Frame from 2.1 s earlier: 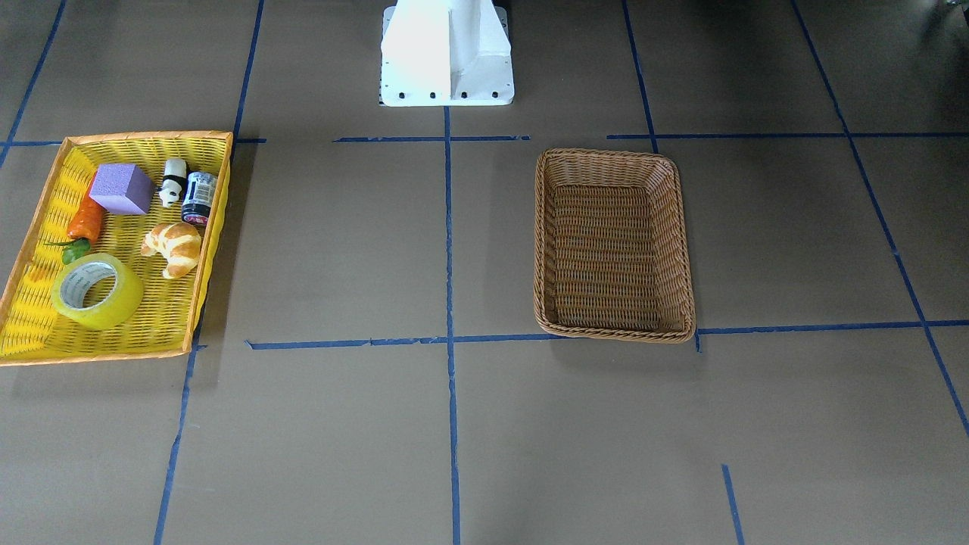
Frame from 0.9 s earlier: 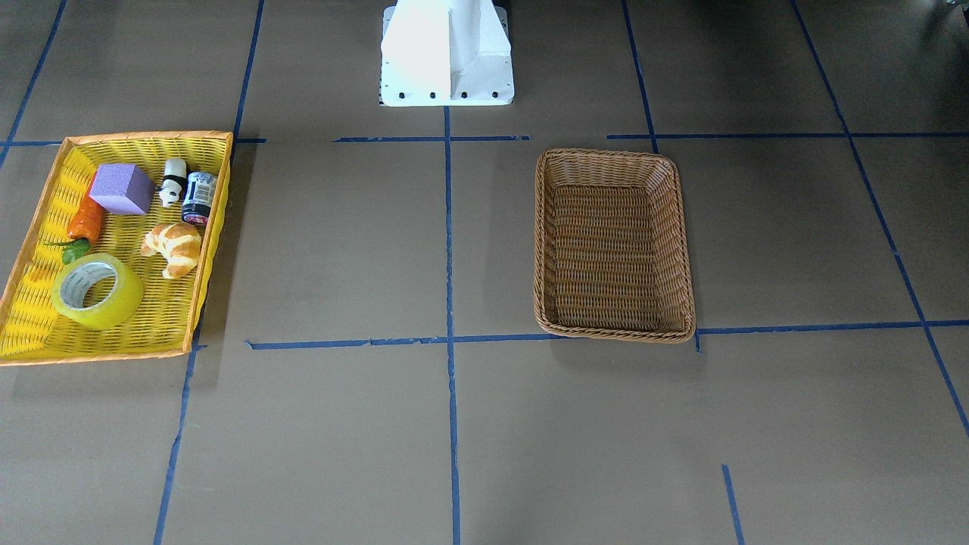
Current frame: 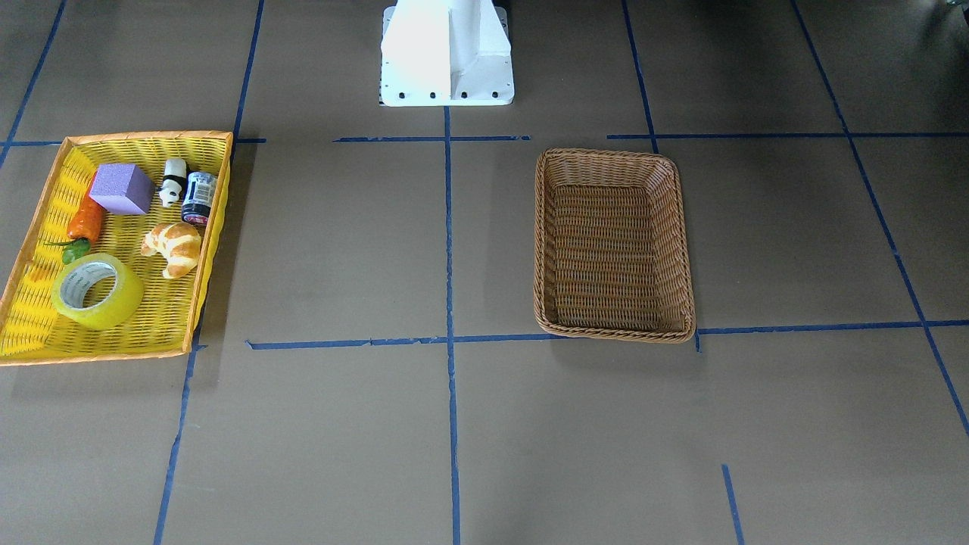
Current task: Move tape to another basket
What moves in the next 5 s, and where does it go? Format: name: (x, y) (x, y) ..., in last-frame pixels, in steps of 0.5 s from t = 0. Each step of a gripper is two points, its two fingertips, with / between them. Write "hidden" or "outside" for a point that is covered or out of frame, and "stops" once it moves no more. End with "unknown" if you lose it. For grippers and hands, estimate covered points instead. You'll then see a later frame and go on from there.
yellow tape roll: (98, 291) (98, 291) (98, 291) (98, 291) (98, 291) (98, 291) (101, 290) (113, 279) (137, 239) (167, 165) (222, 103)
robot's left gripper: outside outside outside outside outside outside outside outside outside/(961, 200) (851, 213)/(807, 206) (658, 177)/(610, 162)
robot's right gripper: outside outside outside (77, 276)/(16, 292) (92, 283)/(37, 297) (95, 287)/(45, 298) (80, 292)/(64, 296) (81, 292)/(68, 295) (116, 247)/(104, 250) (145, 173)/(134, 176) (208, 107)/(202, 112)

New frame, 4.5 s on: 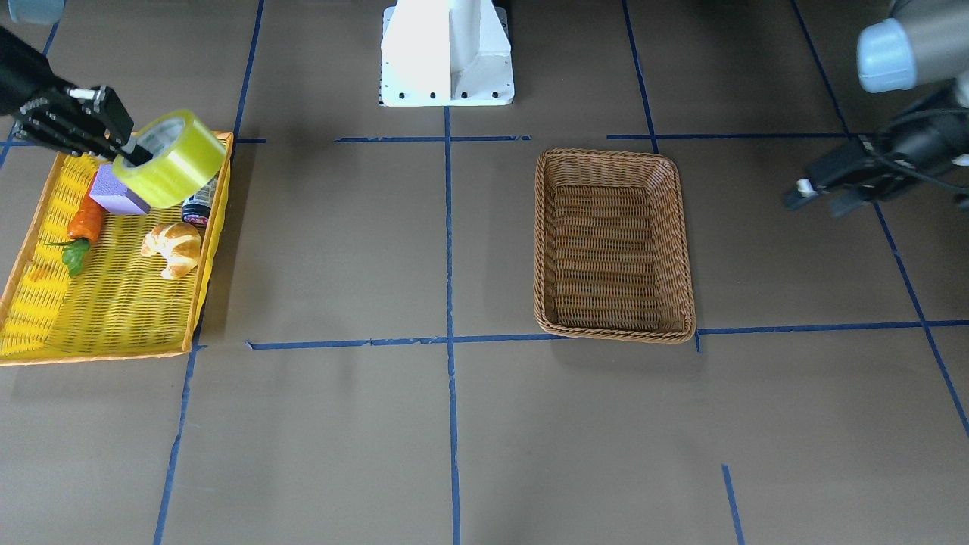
yellow tape roll: (170, 159) (227, 99) (283, 39) hidden hidden hidden hidden hidden hidden hidden hidden
robot's left gripper: (835, 212)/(791, 205) (644, 174)/(596, 157) (500, 101)/(467, 59) (458, 3)/outside outside outside outside outside outside outside outside
robot's right gripper: (147, 167)/(136, 171) (215, 101)/(209, 106) (309, 32)/(307, 41) outside outside outside outside outside outside outside outside

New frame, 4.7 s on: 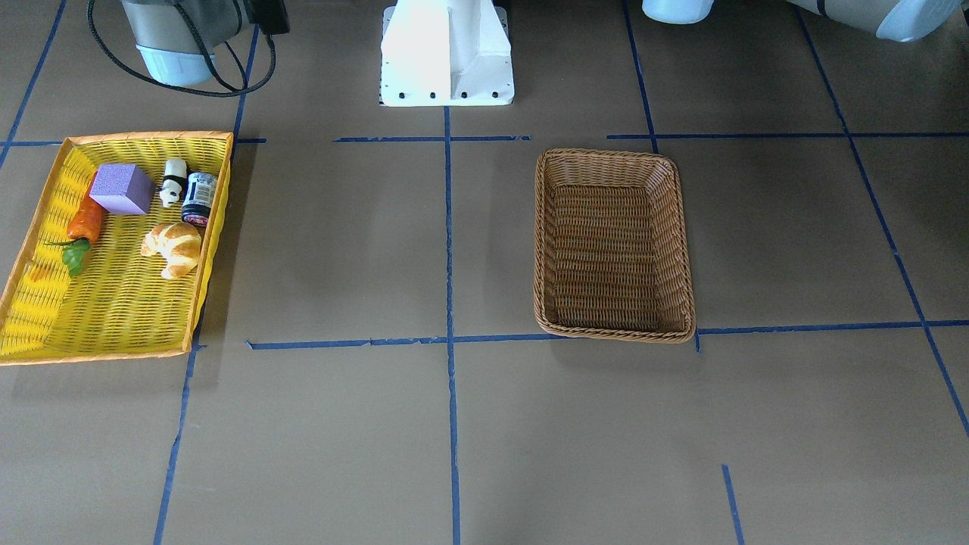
yellow tape roll: hidden hidden hidden hidden hidden (547, 128) (578, 182) (609, 236) (610, 244) stops
robot's left gripper: outside outside outside outside (528, 72)/(528, 72) (568, 161)/(568, 161) (604, 212)/(603, 212) (591, 234)/(591, 234) (598, 239)/(588, 240) (657, 239)/(605, 242) (836, 250)/(769, 242)
robot's right gripper: outside outside outside outside/(308, 26) (251, 97)/(242, 132) (208, 161)/(192, 187) (178, 191)/(162, 213) (175, 201)/(158, 221) (176, 201)/(160, 221) (127, 212)/(113, 231) (17, 233)/outside

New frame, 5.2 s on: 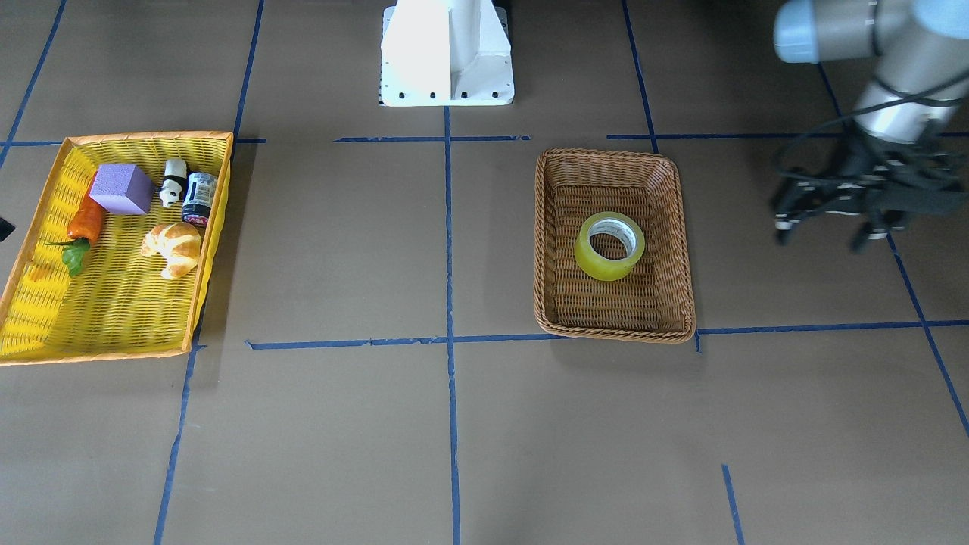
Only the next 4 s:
robot's left gripper: (947, 246)/(870, 236) outside outside outside outside outside outside outside outside

